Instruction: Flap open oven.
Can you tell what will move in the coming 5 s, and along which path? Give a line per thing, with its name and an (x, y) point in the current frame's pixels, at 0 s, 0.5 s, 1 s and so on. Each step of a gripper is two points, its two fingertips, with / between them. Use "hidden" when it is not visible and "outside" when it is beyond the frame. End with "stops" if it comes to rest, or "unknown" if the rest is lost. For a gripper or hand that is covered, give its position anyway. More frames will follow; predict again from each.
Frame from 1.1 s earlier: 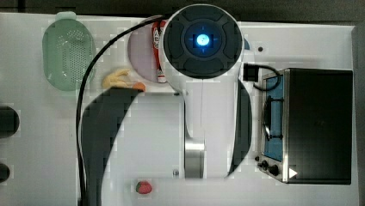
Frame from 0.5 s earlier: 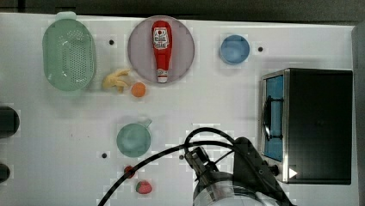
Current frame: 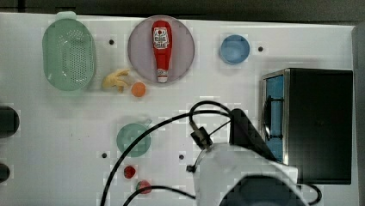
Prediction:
blue oven door with black handle: (274, 118) (274, 118) (274, 118) (274, 118) (274, 118) (274, 118) (270, 118) (258, 117) (246, 116) (242, 116) (242, 116)
gripper: (216, 160)/(209, 147) (245, 146)/(235, 137) (284, 128)/(273, 124) (292, 122)/(282, 120) (283, 125)/(273, 123) (283, 125)/(273, 124) (274, 123)/(264, 122) (247, 117)/(238, 118) (226, 120)/(219, 120) (220, 122)/(213, 122) (208, 98)/(202, 92)

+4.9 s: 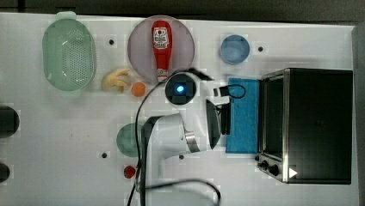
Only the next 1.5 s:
gripper: (210, 106)/(203, 101) (215, 102)/(207, 92) (222, 113)/(213, 101) (218, 115)/(210, 104)

